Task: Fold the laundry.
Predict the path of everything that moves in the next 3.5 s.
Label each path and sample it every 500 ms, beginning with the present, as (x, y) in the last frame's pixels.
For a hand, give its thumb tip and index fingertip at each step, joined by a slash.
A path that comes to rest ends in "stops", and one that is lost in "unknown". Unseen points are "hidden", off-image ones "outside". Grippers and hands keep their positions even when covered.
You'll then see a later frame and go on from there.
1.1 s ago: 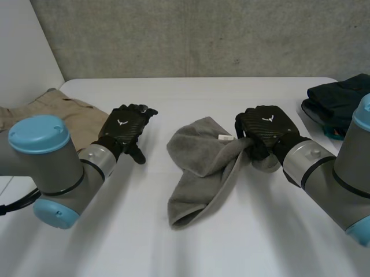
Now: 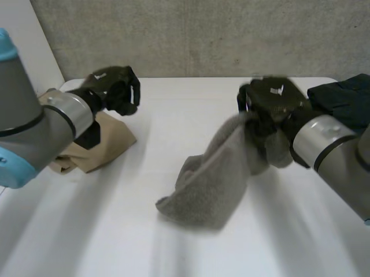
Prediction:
gray towel: (220, 173) (211, 162) (211, 152) (175, 148) (179, 173) (185, 189) (196, 168) (220, 86)
left robot hand: (134, 110)/(137, 103) (157, 183)/(175, 137) (193, 175)/(201, 154) (143, 130)/(150, 106) (116, 159)/(130, 123) (100, 179)/(117, 136) (126, 160)/(135, 134) (124, 88)/(128, 67)
right robot hand: (251, 126)/(243, 114) (234, 119)/(220, 104) (208, 106)/(199, 89) (246, 151)/(239, 133) (247, 175)/(235, 150) (248, 181)/(233, 153) (254, 116)/(242, 96) (276, 43)/(268, 29)

